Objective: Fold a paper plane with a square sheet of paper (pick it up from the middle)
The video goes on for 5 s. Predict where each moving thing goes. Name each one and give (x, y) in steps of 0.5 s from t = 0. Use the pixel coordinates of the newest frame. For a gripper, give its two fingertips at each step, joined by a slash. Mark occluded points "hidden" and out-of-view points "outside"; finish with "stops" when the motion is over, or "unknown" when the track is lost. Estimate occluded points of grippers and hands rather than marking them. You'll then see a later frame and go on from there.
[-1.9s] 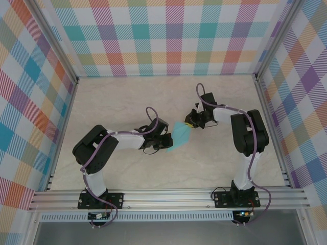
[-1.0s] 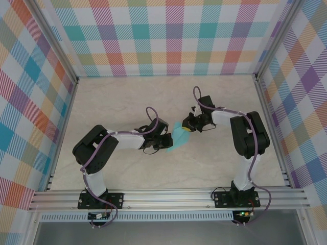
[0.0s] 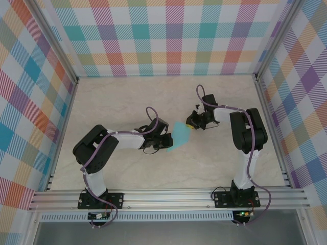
robot's right gripper: (187, 124)/(188, 125) (189, 122)/(190, 122) (189, 116)/(190, 117) (179, 130)/(180, 131) (180, 132)/(181, 132) (189, 123)/(190, 124) (192, 121)/(193, 122) (178, 134)/(179, 135) stops

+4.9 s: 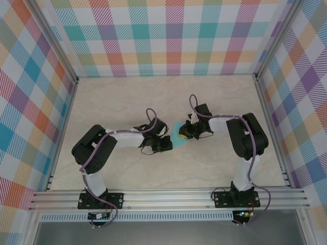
teal folded paper: (179, 135) (179, 135) (179, 135) (179, 135) (177, 136) (178, 140) (178, 143) stops
robot's left gripper: (170, 149)/(171, 149) (165, 153)/(166, 152) (168, 140)/(169, 140) (169, 137)/(170, 137) (161, 139)/(162, 139) (160, 140)/(162, 140) (165, 141)/(168, 141) (176, 141)/(179, 141) (175, 144)/(176, 144) (174, 146)/(175, 146) (174, 146)/(175, 146)
robot's right gripper: (178, 135)/(179, 135) (178, 135)/(179, 135) (180, 133)/(182, 134) (177, 132)/(179, 133) (174, 135)/(176, 136) (174, 145)/(176, 145) (179, 136)/(182, 137) (188, 142)/(192, 145) (185, 140)/(190, 143) (185, 142)/(189, 145) (184, 143)/(188, 146)

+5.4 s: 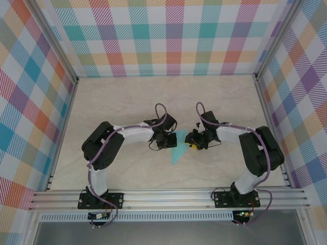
robot's right gripper: (185, 143)/(189, 146) (185, 144)/(189, 146) (182, 143)/(186, 146) (185, 143)/(189, 145) (184, 144)/(188, 146) (181, 143)/(185, 146) (184, 140)/(189, 143) (184, 142)/(189, 144) (185, 142)/(189, 145) (180, 144)/(185, 147) (179, 139)/(183, 141)

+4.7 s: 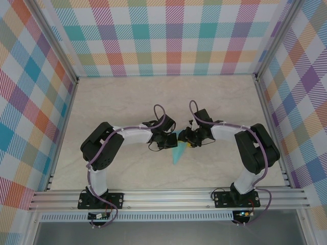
teal folded paper: (179, 143) (179, 143) (178, 143) (178, 143) (178, 143) (178, 143) (183, 143) (192, 144) (188, 145) (179, 145) (173, 144)
robot's left gripper: (175, 146)/(176, 146) (174, 146)/(175, 145) (174, 146)/(175, 146) (174, 146)/(175, 146) (174, 146)/(175, 146) (173, 146)/(174, 146) (172, 146)/(173, 146) (160, 134)/(163, 133) (139, 138)/(142, 137) (136, 138)/(139, 137) (150, 144)/(154, 143)
robot's right gripper: (179, 141)/(183, 143) (180, 139)/(184, 142) (182, 139)/(185, 143) (180, 141)/(184, 144) (179, 142)/(182, 144) (177, 140)/(180, 141) (177, 141)/(177, 141) (189, 127)/(190, 127) (186, 137)/(187, 137) (162, 141)/(174, 139) (180, 144)/(183, 145)

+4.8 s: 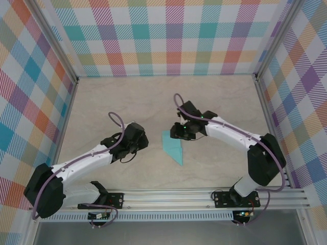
robot's left gripper: (141, 141)/(145, 140) (157, 146)/(161, 144) (159, 147)/(163, 145) (162, 147)/(167, 144) (160, 145)/(167, 141) (164, 147)/(170, 143) (171, 145)/(173, 144) (174, 143)/(174, 143) stops
robot's right gripper: (172, 136)/(177, 137) (175, 145)/(176, 145) (177, 147)/(178, 148) (179, 149)/(180, 149) (180, 148)/(181, 149) (180, 149)/(181, 149) (180, 148)/(181, 149) (184, 143)/(188, 144) (182, 151)/(188, 149) (176, 158)/(183, 153) (176, 157)/(180, 154)

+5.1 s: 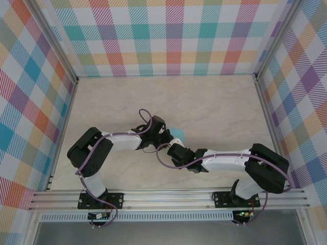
robot's left gripper: (174, 143)/(174, 143) (174, 143)/(174, 142) (164, 142)/(173, 137) (157, 140)/(167, 134) (160, 139)/(165, 136) (169, 141)/(173, 138) (174, 141)/(178, 138) (176, 142)/(180, 140) (176, 142)/(180, 140) (176, 142)/(180, 140) (173, 138)/(178, 136)
robot's right gripper: (177, 157)/(180, 154) (178, 156)/(179, 155) (174, 156)/(174, 156) (174, 157)/(175, 157) (177, 154)/(177, 154) (178, 153)/(178, 153) (179, 154)/(179, 154) (179, 154)/(180, 154) (177, 151)/(179, 152) stops

